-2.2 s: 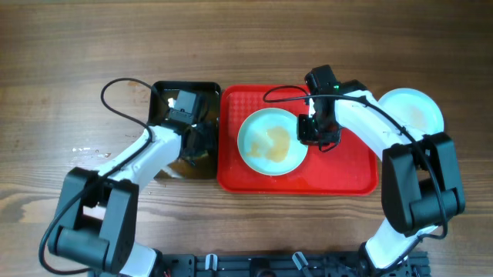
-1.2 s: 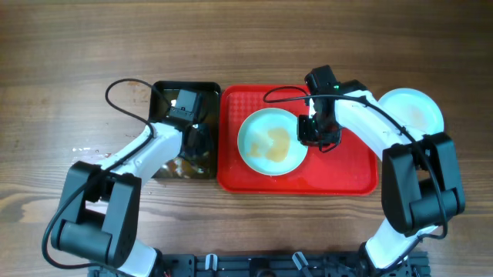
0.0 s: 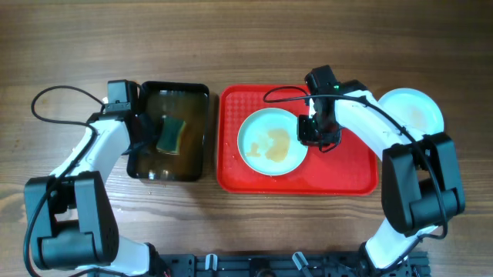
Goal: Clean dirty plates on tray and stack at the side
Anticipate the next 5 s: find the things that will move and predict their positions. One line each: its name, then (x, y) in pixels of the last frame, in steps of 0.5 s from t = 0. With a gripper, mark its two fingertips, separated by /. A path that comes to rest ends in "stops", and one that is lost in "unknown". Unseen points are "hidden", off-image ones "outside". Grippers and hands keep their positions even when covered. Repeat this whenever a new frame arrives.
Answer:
pale blue plate with brown stain: (273, 142) (273, 142) (284, 120) (295, 98) (308, 82) (331, 92) (354, 101) (378, 110) (403, 119) (408, 121) (408, 121)
red plastic tray: (297, 139) (297, 139) (297, 139) (297, 139) (297, 139) (297, 139) (297, 139) (297, 139) (297, 139) (290, 139) (280, 139)
robot's left gripper: (143, 138)/(143, 138) (155, 123)/(162, 120) (179, 134)/(187, 132) (178, 134)/(187, 131) (176, 134)/(185, 131) (177, 134)/(184, 132) (205, 121)/(210, 121) (233, 133)/(239, 133) (232, 133)/(239, 133) (221, 137)/(221, 137) (208, 136)/(208, 136)
robot's right gripper: (305, 143)/(310, 144) (303, 142)/(311, 143) (301, 143)/(301, 143) (345, 109)/(345, 109) (324, 76)/(324, 76) (343, 91)/(343, 91) (415, 117)/(415, 117) (433, 131)/(437, 135) (418, 126)/(428, 138) (415, 128)/(425, 139) (411, 127)/(422, 138)

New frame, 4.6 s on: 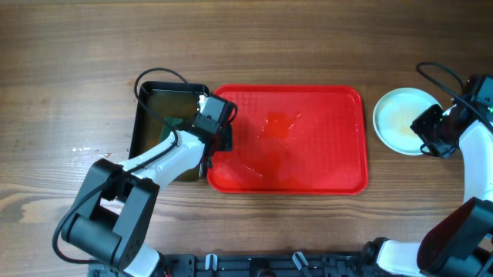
green and yellow sponge: (171, 135) (163, 136) (161, 136) hidden hidden (163, 137) stops
black water tub: (169, 132) (161, 132) stops
red plastic tray: (288, 139) (278, 138) stops
robot's left gripper: (217, 136)/(217, 136) (206, 136)/(206, 136) (203, 133)/(203, 133) (183, 121)/(208, 118) (151, 166)/(186, 150) (143, 164)/(182, 155) (143, 164)/(182, 155) (142, 165)/(181, 156) (142, 165)/(181, 156) (142, 165)/(181, 156) (135, 146)/(171, 145)
robot's right gripper: (415, 128)/(425, 139) (411, 127)/(422, 137) (407, 126)/(419, 137) (364, 116)/(388, 126) (329, 124)/(366, 125) (345, 135)/(387, 131) (343, 136)/(384, 133) (349, 140)/(395, 128) (331, 151)/(372, 136) stops

